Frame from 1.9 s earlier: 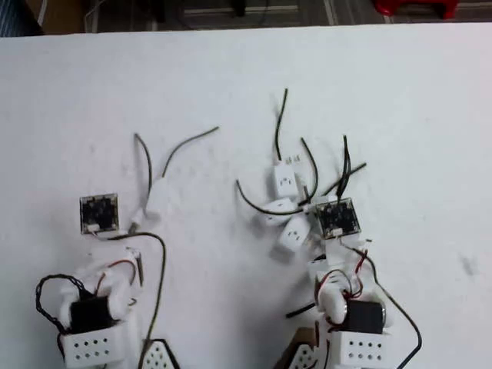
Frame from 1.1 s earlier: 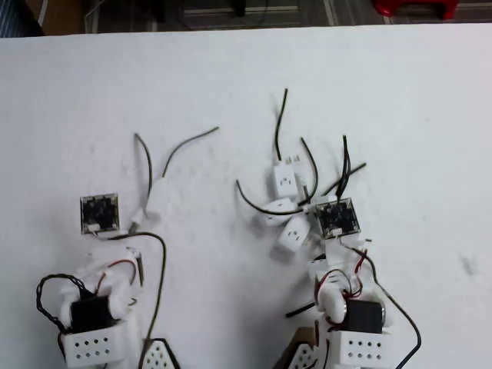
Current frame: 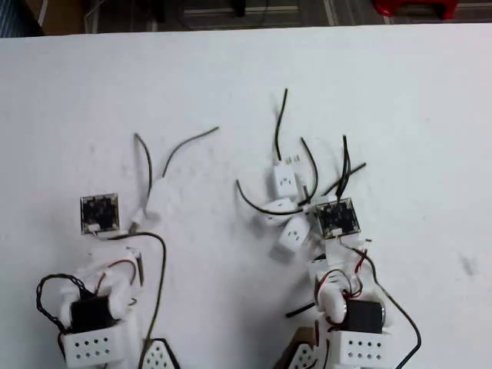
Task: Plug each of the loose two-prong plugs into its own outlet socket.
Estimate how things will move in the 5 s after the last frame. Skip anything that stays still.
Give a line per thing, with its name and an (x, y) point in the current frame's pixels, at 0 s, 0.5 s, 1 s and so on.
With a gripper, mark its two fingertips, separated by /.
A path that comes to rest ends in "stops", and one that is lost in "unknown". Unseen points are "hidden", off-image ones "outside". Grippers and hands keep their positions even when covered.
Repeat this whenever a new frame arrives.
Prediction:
left gripper: (111, 240)/(118, 240) (111, 240)/(118, 240) (111, 240)/(118, 240) (111, 240)/(118, 240) (111, 240)/(118, 240) (111, 240)/(118, 240) (112, 215)/(119, 215) (114, 192)/(124, 192) (124, 177)/(142, 178) (134, 162)/(161, 164) (137, 172)/(165, 178)
right gripper: (324, 228)/(331, 226) (320, 228)/(326, 226) (329, 197)/(336, 196) (337, 175)/(344, 175) (327, 181)/(347, 175) (322, 174)/(351, 166) (325, 189)/(354, 186) (327, 202)/(357, 202) stops

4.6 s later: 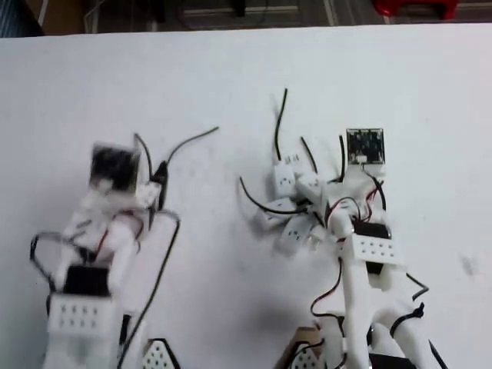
white two-prong plug with black cord: (138, 219) (138, 219) (138, 219) hidden hidden (134, 241) stops
white outlet socket with black cord: (158, 198) (158, 198) (158, 198) (148, 194) (151, 200) (153, 221) (151, 226) (185, 244) (181, 244) (178, 244) (172, 244)
left gripper: (136, 159)/(165, 161) (138, 176)/(166, 182) (139, 192)/(167, 203) (136, 193)/(160, 202) (138, 201)/(160, 213) (138, 228)/(158, 238) (134, 236)/(152, 247) (165, 244)/(183, 257) (160, 239)/(184, 255) (154, 235)/(185, 254) (137, 231)/(174, 255)

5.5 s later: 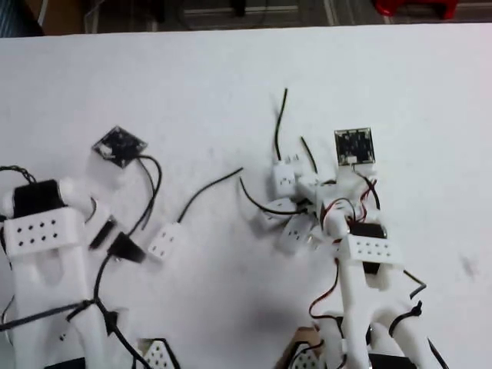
left gripper: (101, 228)/(142, 260) (108, 250)/(138, 269) (124, 248)/(148, 261) (124, 236)/(146, 248) (122, 244)/(145, 256) (116, 231)/(138, 244) (119, 239)/(133, 249) (120, 241)/(131, 252) (117, 239)/(127, 249) stops

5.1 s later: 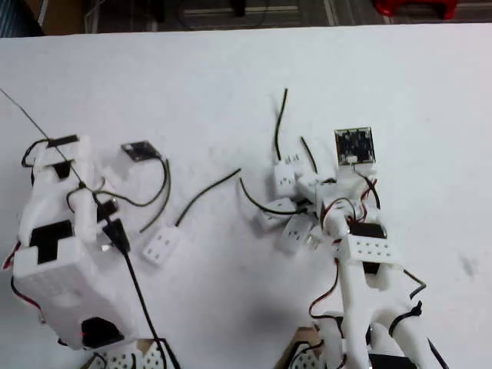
white two-prong plug with black cord: (124, 240) (116, 229) (121, 198) (135, 155) (141, 130) (133, 133) (158, 139) (157, 133) (166, 135) (174, 135) (174, 133)
left gripper: (118, 241)/(127, 252) (109, 229)/(118, 240) (115, 198)/(124, 208) (129, 154)/(140, 163) (134, 129)/(146, 133) (123, 130)/(137, 126) (149, 138)/(163, 130) (152, 133)/(158, 121) (163, 135)/(167, 122) (170, 137)/(175, 124) (170, 137)/(174, 124)
right gripper: (321, 204)/(351, 202) (321, 204)/(351, 202) (321, 204)/(351, 202) (321, 204)/(351, 202) (322, 203)/(351, 202) (322, 203)/(351, 200) (321, 202)/(350, 199) (300, 190)/(329, 181) (254, 171)/(282, 153) (216, 150)/(243, 128) (233, 139)/(258, 118)

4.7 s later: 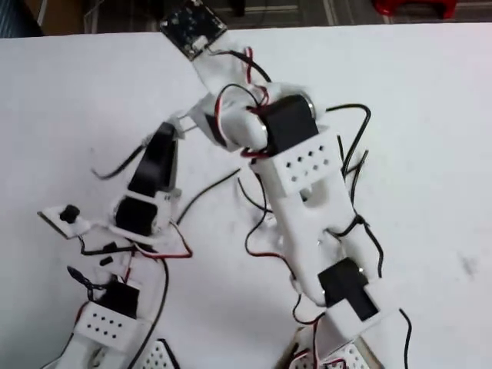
white two-prong plug with black cord: (168, 131) (177, 134) (181, 135) (178, 131) (178, 130) (182, 133) (181, 135) (188, 143) (171, 141) (169, 169) (134, 193)
white outlet socket with black cord: hidden hidden hidden hidden hidden hidden (314, 188) (314, 188) (317, 181) stops
left gripper: (165, 135)/(168, 122) (173, 138)/(178, 125) (177, 138)/(182, 126) (174, 137)/(179, 125) (174, 137)/(179, 126) (178, 140)/(183, 129) (177, 141)/(181, 131) (182, 149)/(187, 138) (168, 145)/(174, 135) (164, 165)/(178, 161) (131, 178)/(145, 178)
right gripper: (213, 140)/(238, 118) (246, 139)/(271, 118) (230, 148)/(253, 125) (209, 146)/(232, 122) (245, 144)/(269, 123) (304, 151)/(331, 134) (355, 173)/(384, 159) (340, 218)/(364, 210) (330, 230)/(354, 224) stops

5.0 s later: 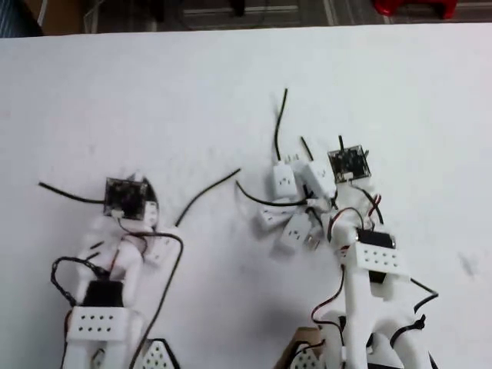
white two-prong plug with black cord: (134, 193) (123, 198) (111, 203) (106, 199) (118, 211) (106, 222) hidden hidden hidden hidden hidden
left gripper: (131, 178)/(145, 178) (121, 197)/(135, 200) (112, 215)/(126, 222) (108, 212)/(133, 219) (122, 218)/(148, 206) (110, 225)/(138, 202) (57, 228)/(85, 202) (55, 233)/(81, 213) (59, 236)/(84, 216) (29, 247)/(51, 225) outside
right gripper: (328, 232)/(352, 228) (328, 232)/(352, 228) (328, 232)/(352, 228) (328, 232)/(352, 228) (328, 232)/(352, 228) (328, 232)/(352, 228) (314, 222)/(340, 215) (249, 223)/(276, 210) (208, 245)/(218, 222) (185, 263)/(182, 237) (164, 263)/(157, 239)

